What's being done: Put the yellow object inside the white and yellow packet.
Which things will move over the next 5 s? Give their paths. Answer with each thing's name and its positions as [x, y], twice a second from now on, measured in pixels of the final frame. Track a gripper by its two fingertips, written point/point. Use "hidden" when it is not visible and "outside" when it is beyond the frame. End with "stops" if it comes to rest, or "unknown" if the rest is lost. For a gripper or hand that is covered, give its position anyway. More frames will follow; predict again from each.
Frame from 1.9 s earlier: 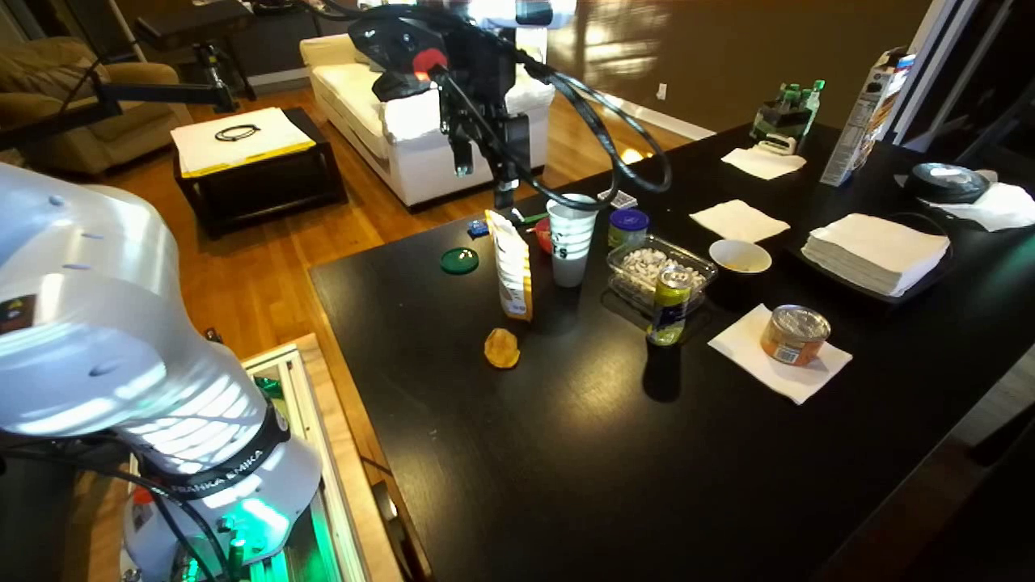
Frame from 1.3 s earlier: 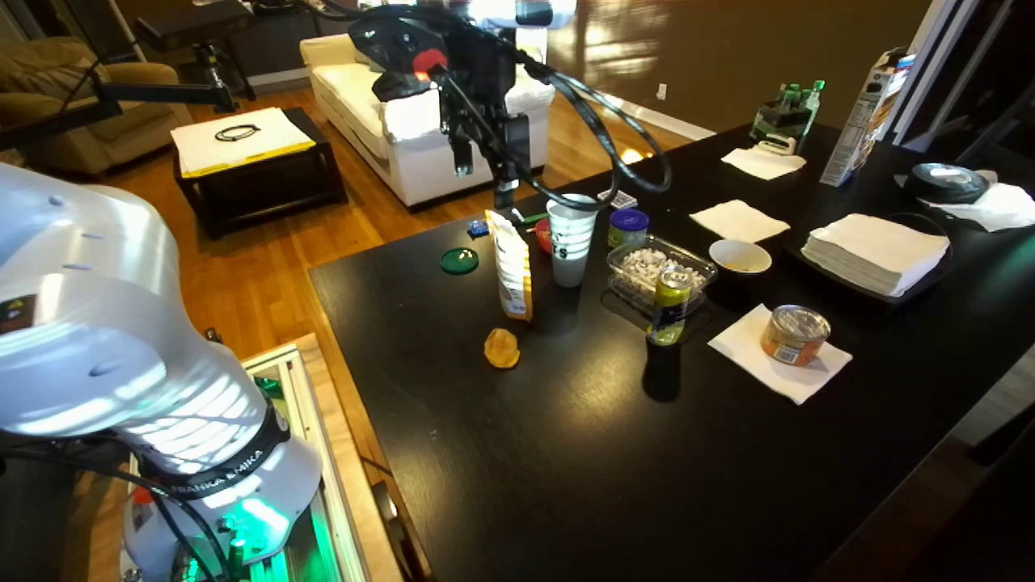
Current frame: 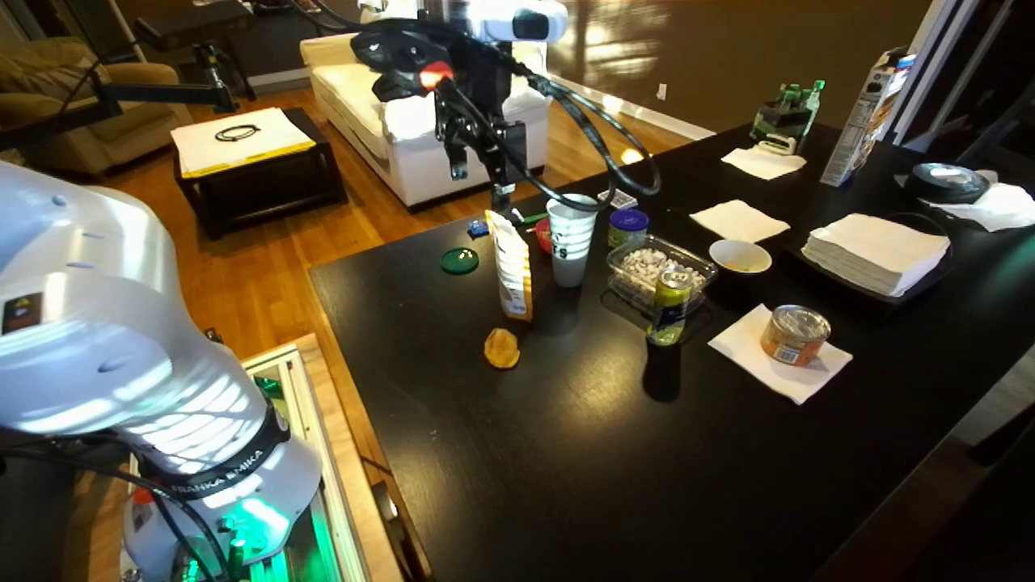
gripper: [502, 209]/[464, 181] [513, 234]/[465, 223] [510, 261]/[459, 252] [516, 267]/[464, 259] [526, 299]/[474, 288] [533, 308]/[484, 304] [525, 326]/[477, 325] [523, 343]/[475, 343] [522, 352]/[474, 352] [516, 356]/[478, 357] [516, 355]/[483, 356]

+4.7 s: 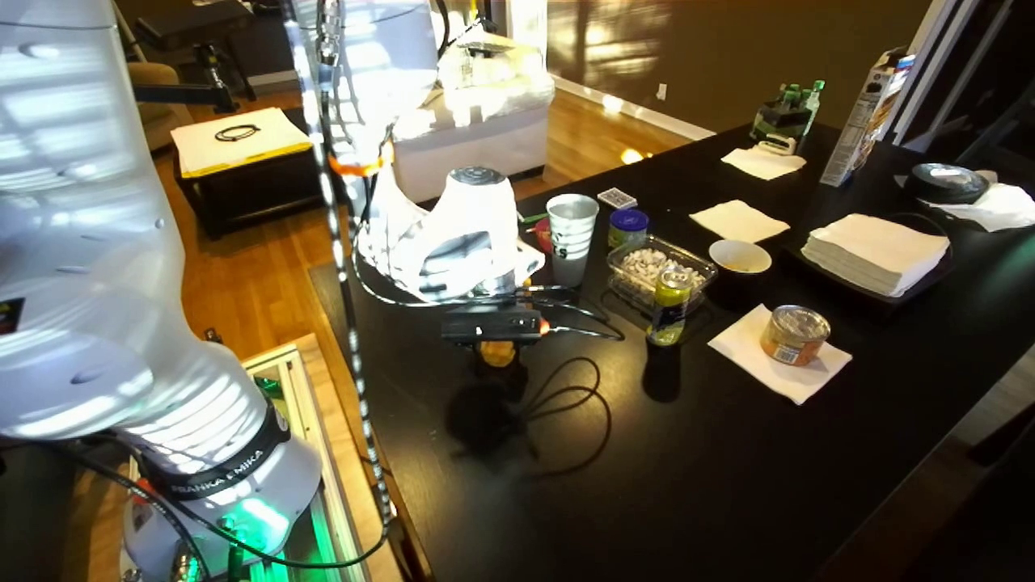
yellow dried fruit slice: [498, 348] [501, 346] [513, 345] [525, 345] [532, 343] [529, 334] [516, 317] [497, 295] [488, 275] [491, 243] [496, 215]
gripper: [516, 356]/[480, 357] [517, 355]/[487, 356] [522, 351]/[498, 352] [523, 345]/[511, 346] [524, 339]/[523, 339] [526, 332]/[526, 332] [513, 311]/[512, 312] [490, 281]/[489, 281] [488, 269]/[487, 269] [492, 233]/[491, 234] [501, 200]/[500, 201]

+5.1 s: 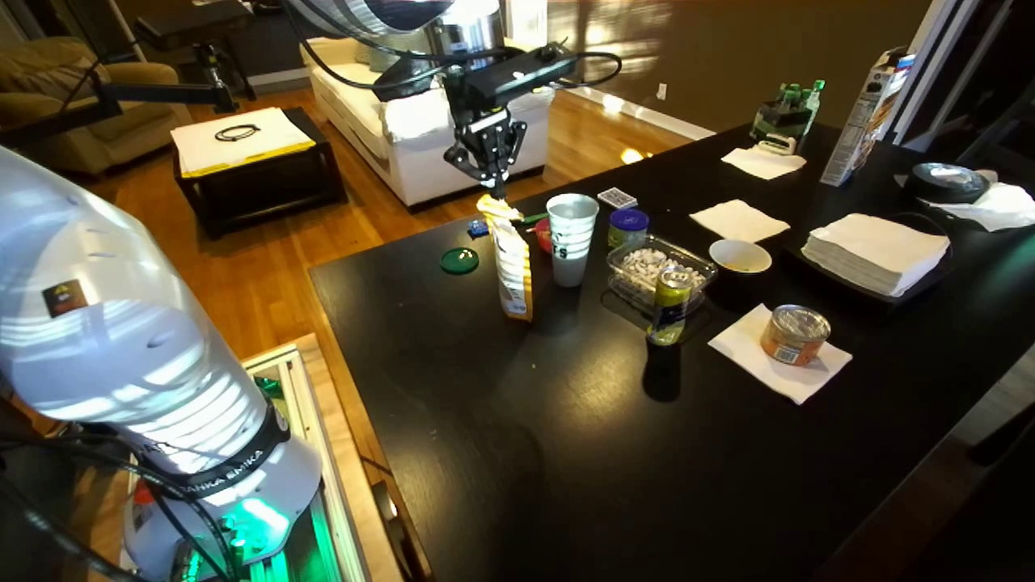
yellow dried fruit slice: [498, 209] [494, 207] [498, 211] [503, 215] [508, 220] [509, 224] [506, 224] [502, 224] [506, 228] [508, 232] hidden
gripper: [501, 198]/[500, 198] [496, 195]/[496, 195] [501, 199]/[500, 199] [508, 203]/[507, 204] [511, 206]/[510, 206] [510, 209]/[509, 210] [504, 211]/[503, 212] [502, 210]/[501, 210] [505, 214]/[504, 214] [515, 213]/[494, 213] [529, 202]/[482, 204]

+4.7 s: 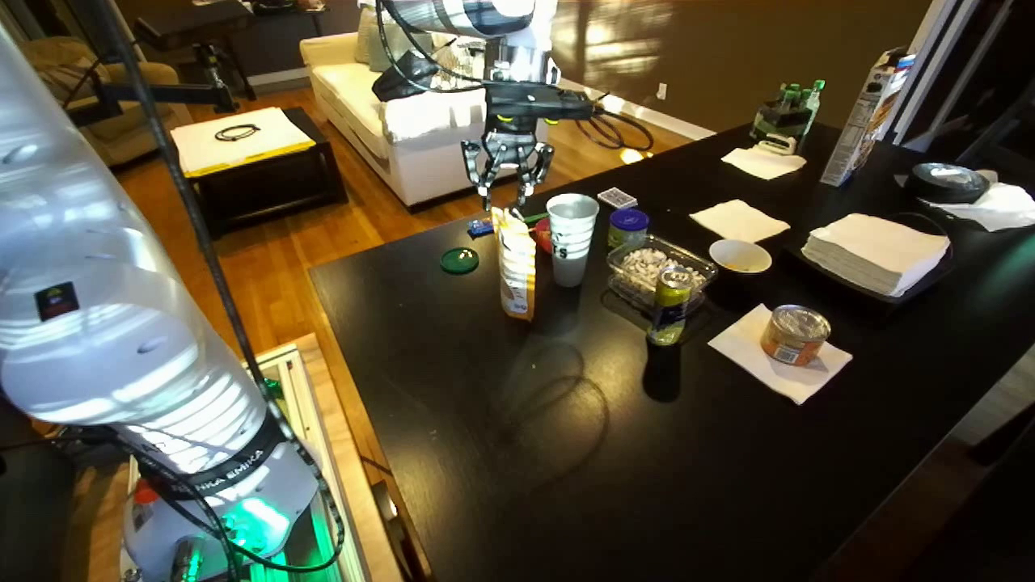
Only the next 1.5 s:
gripper: [521, 209]/[490, 210] [532, 200]/[481, 201] [517, 161]/[462, 156] [492, 133]/[440, 126]

